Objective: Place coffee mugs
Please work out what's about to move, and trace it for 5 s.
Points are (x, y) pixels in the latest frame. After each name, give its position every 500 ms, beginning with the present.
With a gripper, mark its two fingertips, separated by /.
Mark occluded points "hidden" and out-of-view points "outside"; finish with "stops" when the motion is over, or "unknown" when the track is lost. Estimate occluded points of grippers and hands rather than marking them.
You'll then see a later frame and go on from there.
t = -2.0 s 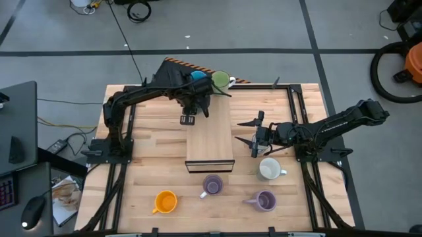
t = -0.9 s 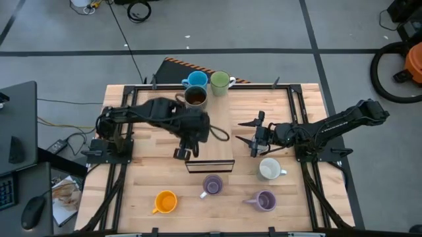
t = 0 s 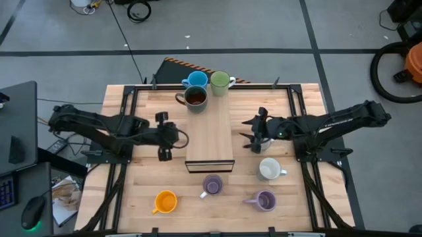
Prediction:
white mug with blue pattern: (262, 143) (262, 143) hidden hidden hidden (244, 104) (232, 103) (222, 102) (220, 101) stops
robot's right gripper: (240, 134)/(242, 124) (249, 148)/(249, 138) (258, 151)/(259, 142) (261, 150)/(262, 144) (259, 142)/(259, 141) (250, 119)/(251, 117) (234, 110)/(234, 108) (223, 111)/(223, 110) (220, 110)/(220, 107) (218, 109)/(218, 103) (216, 109)/(218, 100)

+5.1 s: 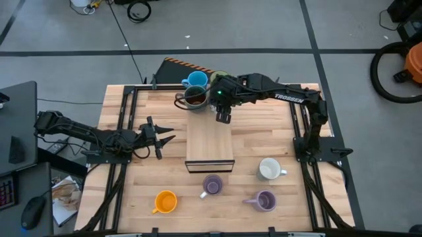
robot's left gripper: (174, 129)/(176, 135) (174, 131)/(176, 136) (176, 143)/(176, 149) (174, 167)/(174, 173) (174, 189)/(176, 194) (169, 212)/(173, 216) (170, 207)/(174, 212) (170, 207)/(174, 211) (168, 204)/(172, 209) (169, 204)/(170, 206) (157, 191)/(158, 192)
robot's right gripper: (217, 107)/(218, 98) (223, 110)/(225, 98) (235, 123)/(236, 111) (238, 137)/(238, 125) (240, 138)/(242, 127) (239, 135)/(242, 123) (239, 129)/(242, 117) (237, 131)/(240, 119) (237, 131)/(240, 120) (237, 132)/(240, 120) (238, 135)/(240, 123)

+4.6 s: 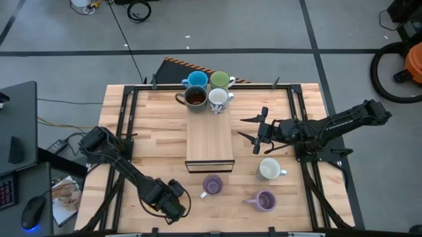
yellow mug: hidden hidden hidden (169, 123) hidden hidden hidden hidden (193, 120) stops
robot's left gripper: (168, 204)/(168, 205) (156, 185)/(157, 187) (161, 152)/(161, 153) (179, 132)/(179, 133) (194, 134)/(194, 136) (195, 132)/(195, 133) (193, 132)/(193, 133) (195, 128)/(194, 133) (194, 125)/(194, 130) (195, 126)/(194, 132) (194, 128)/(194, 137)
robot's right gripper: (237, 132)/(240, 120) (238, 135)/(240, 124) (239, 139)/(241, 127) (240, 136)/(242, 125) (240, 137)/(243, 126) stops

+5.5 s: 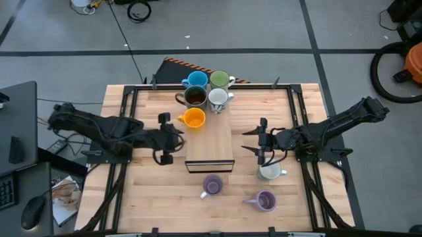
pale teal mug with white interior: (270, 169) (270, 169) (270, 169) (270, 169) (271, 168) (271, 166) hidden (263, 153) (247, 130) (231, 123) (222, 124)
robot's left gripper: (185, 133)/(185, 142) (182, 140)/(182, 148) (180, 138)/(181, 146) (173, 130)/(175, 137) (171, 121)/(174, 127) stops
robot's right gripper: (241, 146)/(242, 134) (247, 152)/(247, 142) (247, 164)/(248, 154) (256, 172)/(259, 163) (259, 174)/(264, 165) (264, 175)/(268, 168) (265, 171)/(266, 168) (262, 157)/(262, 155) (249, 138)/(249, 136) (234, 133)/(234, 131) (225, 134)/(226, 132)

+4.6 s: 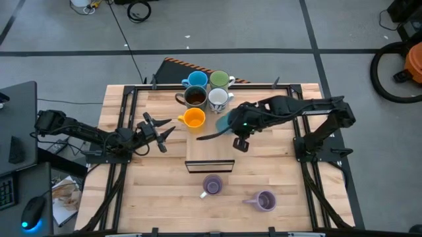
pale teal mug with white interior: (228, 122) (222, 124) (220, 122) stops
robot's right gripper: (232, 133)/(233, 131) (223, 133)/(224, 132) (220, 131)/(221, 129) (216, 131)/(218, 126) (211, 129)/(214, 122) (211, 126)/(213, 118) (232, 119)/(232, 111) (237, 118)/(236, 107) (233, 121)/(231, 112) (231, 129)/(231, 121) (230, 127)/(231, 120)

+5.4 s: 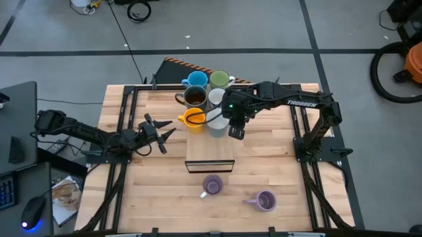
robot's left gripper: (173, 121)/(176, 128) (173, 121)/(176, 128) (173, 121)/(176, 128) (173, 121)/(176, 128) (173, 122)/(176, 128) (173, 122)/(176, 129) (177, 141)/(177, 149) (185, 168)/(185, 177) (197, 185)/(198, 194) (210, 188)/(212, 196) (211, 190)/(213, 198)
robot's right gripper: (230, 125)/(231, 121) (231, 123)/(231, 120) (231, 118)/(231, 115) (229, 122)/(229, 118) (231, 125)/(232, 115) (235, 131)/(237, 120) (244, 145)/(245, 133) (246, 143)/(247, 132) (248, 138)/(250, 127) (255, 138)/(257, 127) (256, 137)/(258, 126)

